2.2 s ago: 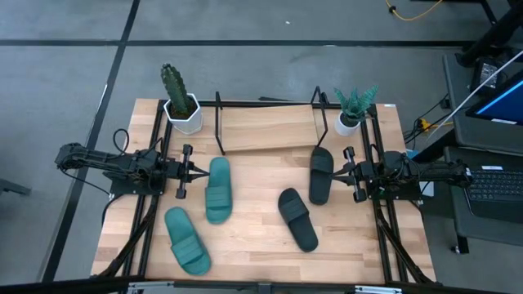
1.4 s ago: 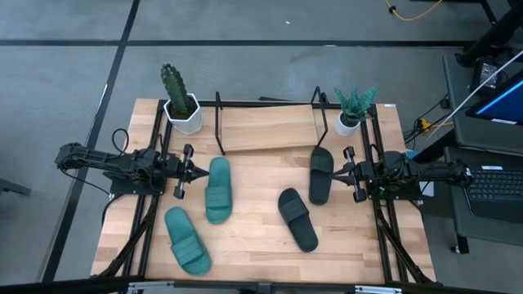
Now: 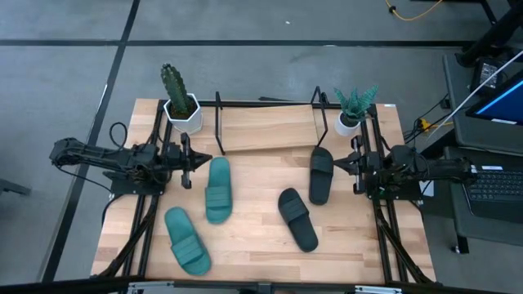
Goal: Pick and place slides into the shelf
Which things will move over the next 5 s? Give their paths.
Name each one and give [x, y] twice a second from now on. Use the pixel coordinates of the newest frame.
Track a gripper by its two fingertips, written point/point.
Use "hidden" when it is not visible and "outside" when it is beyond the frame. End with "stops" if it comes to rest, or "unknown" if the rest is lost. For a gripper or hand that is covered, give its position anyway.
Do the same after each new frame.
robot's left gripper: [213, 158]/[213, 158] [220, 167]/[220, 167] [219, 171]/[219, 171] [230, 181]/[230, 181] [242, 204]/[242, 204] [248, 207]/[248, 207] [249, 206]/[249, 206] [248, 213]/[248, 213] stops
robot's right gripper: [332, 163]/[332, 163] [326, 161]/[326, 161] [322, 162]/[322, 161] [313, 173]/[313, 173] [317, 191]/[317, 191] [319, 197]/[319, 197] [318, 207]/[318, 207] [313, 213]/[313, 212] [308, 222]/[306, 214] [304, 218]/[302, 211] [300, 215]/[299, 209]

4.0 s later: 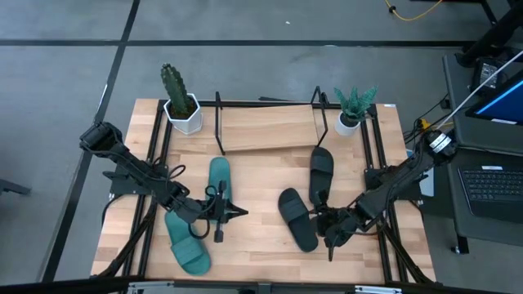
black slide sandal: [298, 220] [298, 220] [298, 220] [296, 217] [291, 218] [279, 198] [275, 171] [276, 168] [275, 164] [275, 163] [275, 158]
robot's left gripper: [248, 213]/[248, 213] [248, 213]/[248, 213] [247, 212]/[247, 213] [247, 212]/[247, 212] [247, 212]/[247, 212] [247, 211]/[247, 211] [246, 205]/[246, 205] [256, 182]/[256, 182] [257, 165]/[257, 165] [262, 156]/[263, 159] [266, 148]/[269, 156]
robot's right gripper: [308, 222]/[306, 214] [304, 218]/[302, 211] [300, 215]/[299, 209] [299, 211]/[298, 207] [295, 209]/[295, 209] [282, 188]/[281, 187] [278, 162]/[278, 161] [280, 156]/[280, 155] [280, 151]/[280, 150] [280, 151]/[280, 150] [280, 145]/[281, 144]

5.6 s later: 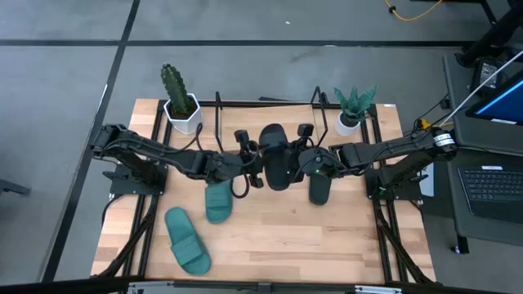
black slide sandal: [275, 157] [274, 159] [274, 156] [274, 156] [271, 153] [265, 145] [261, 143] [257, 142] [253, 134] [249, 130] [247, 129]
robot's left gripper: [270, 144]/[272, 152] [270, 142]/[273, 149] [270, 140]/[272, 148] [269, 141]/[272, 147] [269, 142]/[269, 142] [261, 135]/[262, 135] [257, 131]/[257, 131] [252, 129]/[252, 129] [248, 121]/[248, 121] stops
robot's right gripper: [280, 145]/[281, 144] [279, 147]/[279, 147] [279, 147]/[279, 146] [279, 147]/[279, 147] [279, 147]/[279, 146] [278, 156]/[279, 146] [291, 158]/[291, 156] [291, 166]/[291, 165] [294, 170]/[294, 170] stops

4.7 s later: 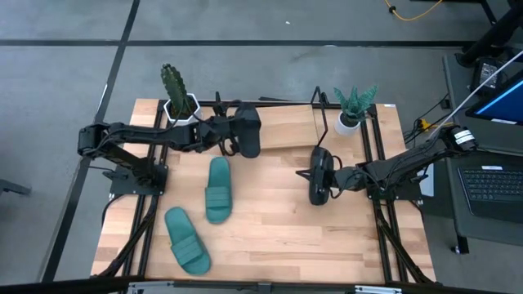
black slide sandal: [248, 130] [246, 129] [244, 130] [243, 131] [241, 131] [239, 131] stops
robot's left gripper: [245, 119]/[245, 119] [245, 119]/[245, 119] [245, 121]/[245, 121] [244, 122]/[244, 123] [242, 119]/[242, 123] [240, 115]/[241, 122] [240, 116]/[241, 123] [241, 120]/[241, 127] [255, 115]/[257, 122] [255, 126]/[259, 134] [252, 151]/[255, 160]

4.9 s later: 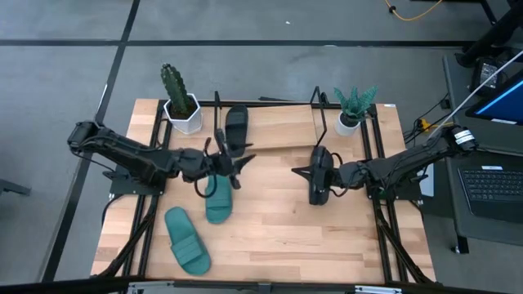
black slide sandal: [321, 176] [321, 176] [321, 176] [321, 176] [321, 176] [321, 176] [321, 176] [319, 176] [312, 177] [296, 174] [286, 159]
robot's left gripper: [253, 145]/[256, 154] [252, 175]/[253, 182] [255, 190]/[256, 190] [249, 184]/[249, 184] [244, 180]/[244, 180] stops
robot's right gripper: [292, 171]/[292, 170] [301, 172]/[301, 172] [323, 178]/[323, 178] [327, 179]/[328, 176] [326, 180]/[328, 173] [324, 174]/[327, 167] [324, 175]/[326, 167] [323, 170]/[324, 166] [317, 171]/[317, 170] [299, 160]/[299, 159] [291, 144]/[291, 143]

